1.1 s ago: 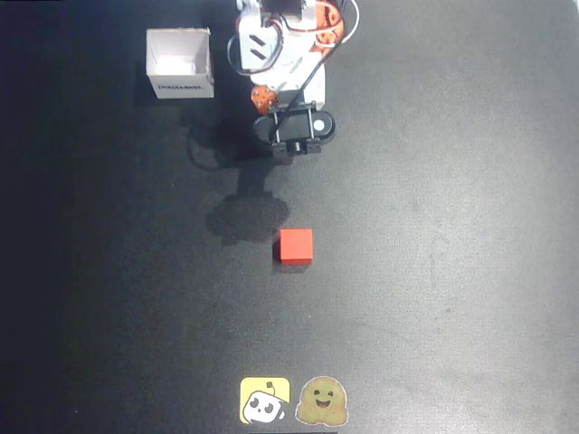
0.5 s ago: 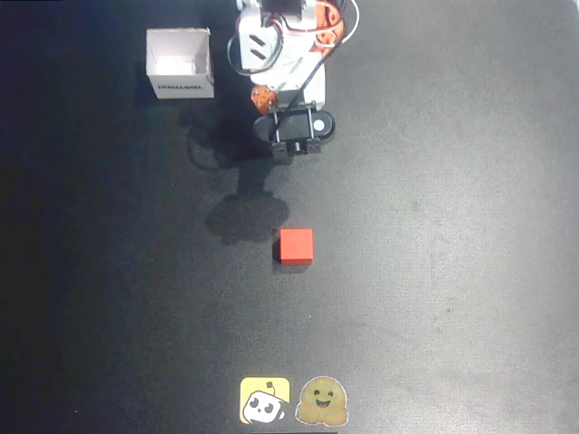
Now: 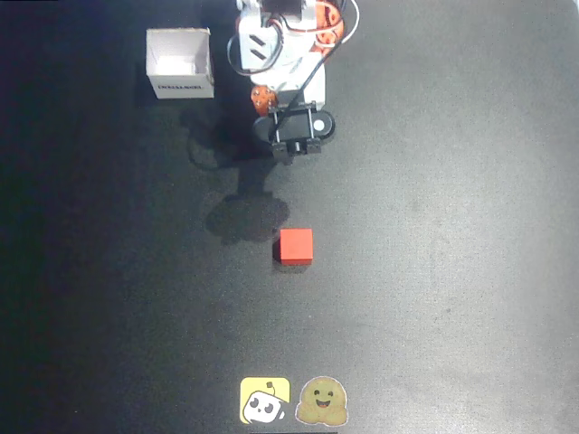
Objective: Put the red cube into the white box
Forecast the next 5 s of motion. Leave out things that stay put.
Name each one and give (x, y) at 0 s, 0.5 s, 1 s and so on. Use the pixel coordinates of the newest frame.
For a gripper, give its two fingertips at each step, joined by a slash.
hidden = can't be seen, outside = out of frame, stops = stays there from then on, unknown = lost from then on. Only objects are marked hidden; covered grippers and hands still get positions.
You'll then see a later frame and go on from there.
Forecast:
red cube: (296, 246) (296, 246) (296, 246) (296, 246) (296, 246) (294, 246) (275, 226) (214, 138) (174, 60) (166, 37) (181, 51)
gripper: (295, 140)/(288, 141) (294, 138)/(279, 140) (302, 170)/(275, 176) (320, 209)/(284, 217) (324, 225)/(289, 233) (319, 236)/(300, 240) (307, 231)/(289, 233) (246, 140)/(229, 133) (192, 58)/(181, 45) (190, 44)/(179, 30) (188, 44)/(170, 23)

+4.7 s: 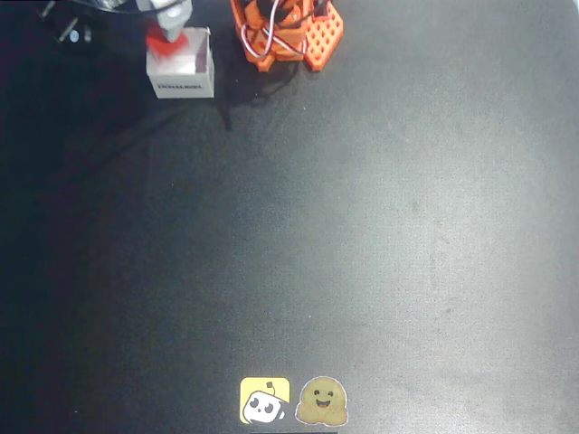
red cube: (166, 40) (190, 58) stops
gripper: (190, 44)/(176, 27) (188, 45)/(176, 32) (208, 145)/(208, 145) (290, 181)/(289, 181) (295, 153)/(295, 153) (296, 150)/(296, 150) (294, 148)/(294, 148) (294, 141)/(294, 141) stops

